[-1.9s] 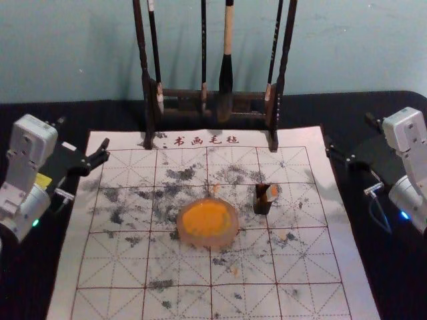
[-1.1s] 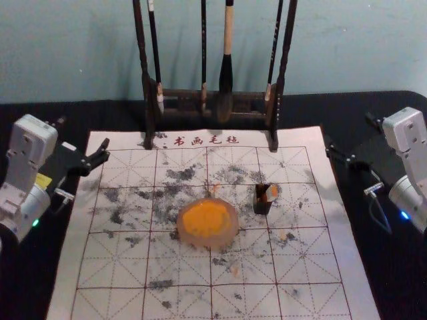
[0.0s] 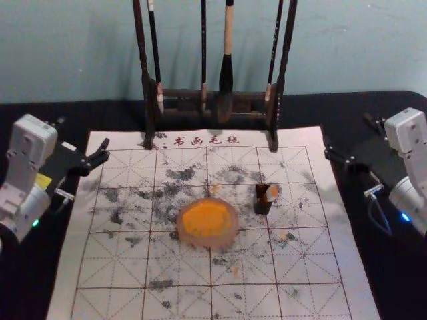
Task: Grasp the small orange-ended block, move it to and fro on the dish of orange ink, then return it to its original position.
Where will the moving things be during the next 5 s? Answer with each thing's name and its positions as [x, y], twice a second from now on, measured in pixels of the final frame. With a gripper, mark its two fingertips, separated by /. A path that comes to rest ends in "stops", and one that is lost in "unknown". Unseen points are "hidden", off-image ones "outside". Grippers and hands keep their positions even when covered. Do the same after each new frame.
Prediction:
small orange ink block: [268, 197] [268, 197] [268, 197] [268, 197] [268, 197] [268, 197] [269, 197] [270, 197] [270, 196] [271, 189] [270, 181]
robot's right gripper: [326, 137]/[365, 116] [315, 172]/[352, 150] [295, 214]/[329, 188] [265, 216]/[299, 190] [255, 199]/[291, 179] [255, 198]/[291, 178] [261, 194]/[285, 181] [270, 191]/[278, 187] [272, 191]/[277, 188] [272, 188]/[277, 185] [278, 168]/[283, 165]

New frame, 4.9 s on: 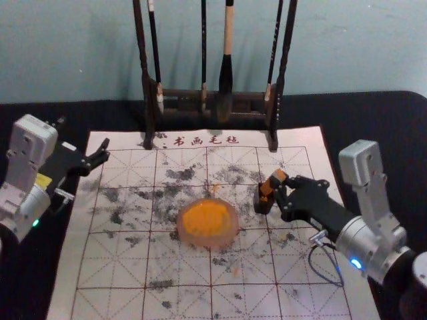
small orange ink block: [272, 183] [259, 173] [243, 169] [217, 189] [211, 192] [210, 196] [209, 197] [214, 197] [213, 203] [212, 210] [209, 216]
robot's right gripper: [274, 176]/[279, 173] [282, 146]/[287, 142] [240, 163]/[244, 158] [214, 183]/[217, 178] [208, 185]/[211, 180] [207, 189]/[211, 184] [206, 189]/[209, 185] [211, 189]/[214, 184] [217, 194]/[220, 189] [214, 203]/[217, 198] [205, 209]/[208, 204]

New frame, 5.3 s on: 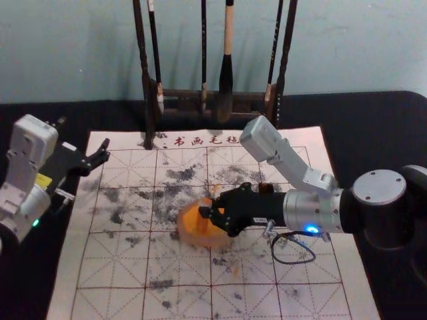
small orange ink block: [204, 215] [199, 209] [203, 202] [211, 199] [216, 200] [220, 203] [217, 209] [207, 213] [200, 211] [203, 203] [210, 197]
robot's right gripper: [201, 207]/[204, 202] [196, 201]/[199, 196] [200, 194]/[203, 189] [209, 190]/[212, 185] [214, 191]/[217, 187] [219, 196]/[222, 191] [216, 203]/[219, 198] [204, 207]/[207, 202] [196, 204]/[199, 199] [199, 195]/[202, 190] [208, 189]/[211, 185]

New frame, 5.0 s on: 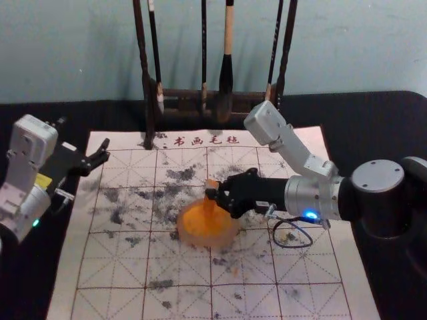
small orange ink block: [210, 197] [218, 199] [219, 204] [216, 212] [206, 216] [202, 208] [205, 200] [209, 197] [218, 180] [248, 160] [274, 166]
robot's right gripper: [208, 189]/[211, 185] [215, 191]/[219, 186] [219, 196]/[222, 191] [214, 205]/[217, 200] [204, 208]/[207, 203] [199, 201]/[202, 196] [203, 192]/[206, 187] [206, 189]/[210, 185] [213, 174]/[216, 169] [248, 147]/[252, 143] [279, 160]/[284, 156]

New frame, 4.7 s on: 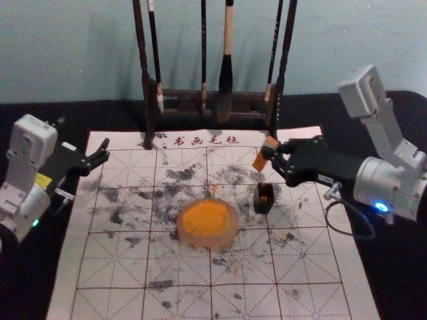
small orange ink block: [265, 154] [280, 175] [277, 178] [275, 182] [272, 182] [270, 183] [267, 190] [266, 194] stops
robot's right gripper: [266, 148]/[271, 143] [279, 168]/[284, 164] [275, 174]/[279, 170] [274, 178]/[279, 174] [272, 173]/[277, 170] [270, 176]/[275, 173] [266, 186]/[270, 183] [265, 189]/[269, 186] [261, 191]/[271, 183] [253, 196]/[278, 178] [249, 190]/[281, 167]

